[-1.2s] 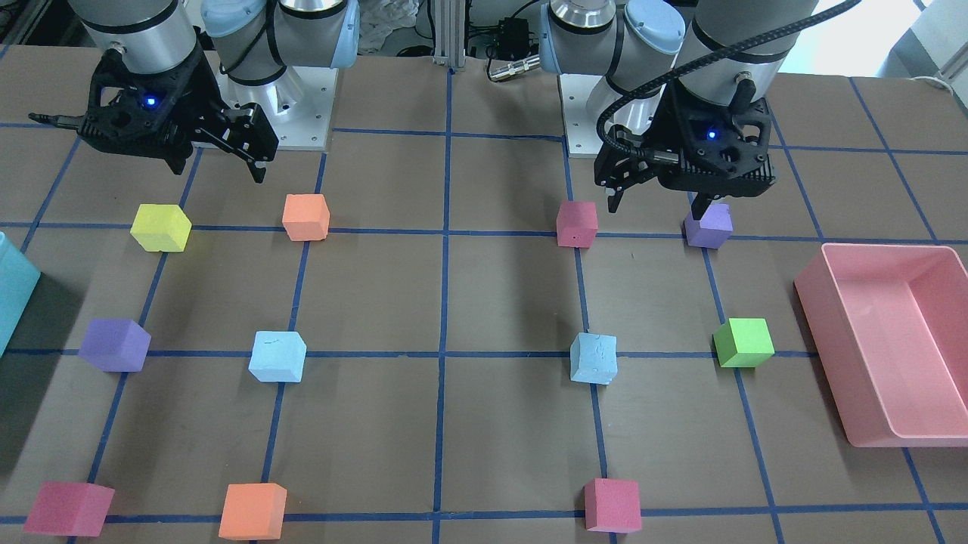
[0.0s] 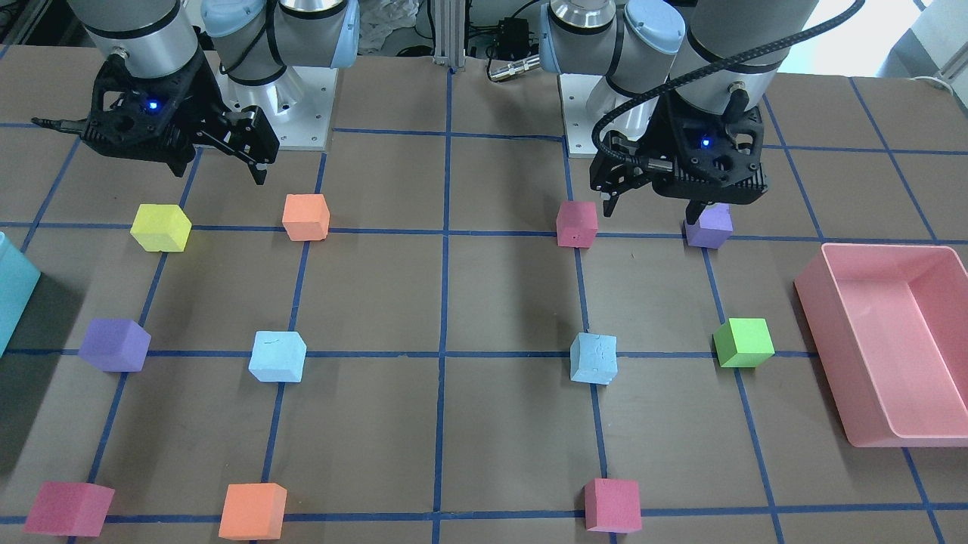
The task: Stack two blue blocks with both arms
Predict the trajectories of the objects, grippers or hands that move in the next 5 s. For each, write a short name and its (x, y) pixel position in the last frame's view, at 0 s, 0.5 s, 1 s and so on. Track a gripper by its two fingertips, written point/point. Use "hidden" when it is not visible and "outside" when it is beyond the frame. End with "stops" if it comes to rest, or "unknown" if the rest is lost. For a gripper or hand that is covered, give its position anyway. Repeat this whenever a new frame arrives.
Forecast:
light blue block: (278, 357) (278, 357) (278, 357) (278, 357) (278, 357) (278, 357) (292, 350) (355, 316) (418, 282) (444, 270) (445, 272)
light blue block: (593, 358) (593, 358) (593, 358) (593, 358) (593, 358) (593, 358) (593, 358) (593, 358) (593, 358) (594, 350) (595, 335)
robot's left gripper: (685, 221)/(609, 214) (671, 278)/(599, 270) (651, 314)/(586, 307) (636, 328)/(577, 320) (628, 344)/(572, 337) (622, 356)/(567, 349) (620, 359)/(566, 353) (618, 363)/(565, 356) (612, 365)/(573, 360) (611, 365)/(579, 361) (612, 350)/(579, 345)
robot's right gripper: (258, 181)/(184, 173) (259, 182)/(185, 174) (267, 249)/(196, 243) (280, 331)/(213, 333) (293, 358)/(232, 362) (303, 350)/(247, 352) (294, 354)/(259, 354) (384, 311)/(349, 307) (447, 269)/(415, 266) (461, 264)/(430, 263) (460, 267)/(429, 267)

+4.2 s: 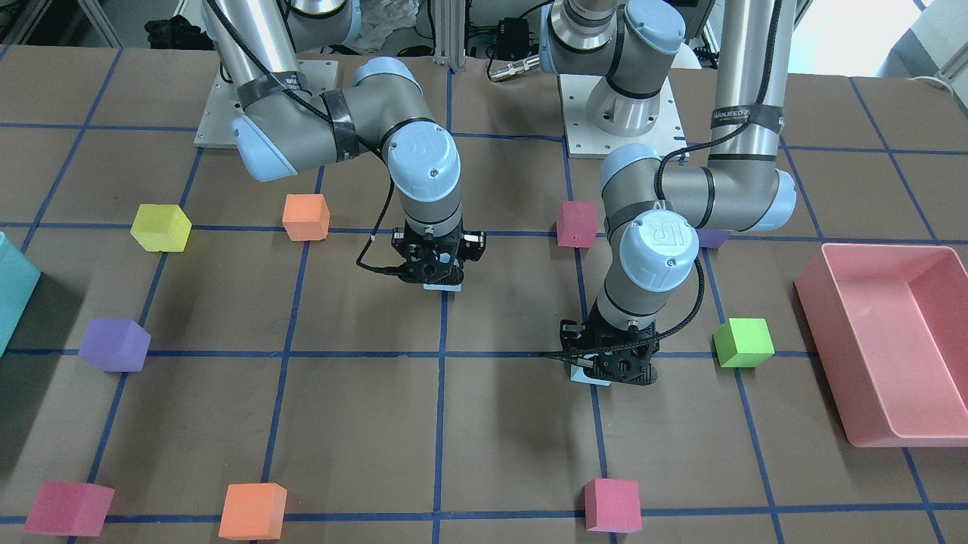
light blue block: (593, 358) (594, 344) (595, 330) (591, 313) (541, 267) (505, 261) (469, 257) (446, 254) stops
robot's left gripper: (609, 365)/(578, 361) (611, 362)/(579, 358) (611, 337)/(581, 332) (612, 297)/(582, 293) (555, 266)/(525, 264) (498, 262)/(469, 260) (463, 263)/(436, 261) (459, 259)/(431, 257) (461, 258)/(434, 257) (464, 260)/(430, 258) (471, 263)/(423, 260)
robot's right gripper: (456, 264)/(425, 262) (461, 265)/(430, 265) (462, 269)/(426, 269) (453, 280)/(400, 278) (380, 273)/(318, 269) (326, 228)/(255, 225) (253, 210)/(174, 201) (257, 207)/(179, 199) (253, 200)/(178, 193) (241, 179)/(164, 169) (246, 173)/(169, 165)

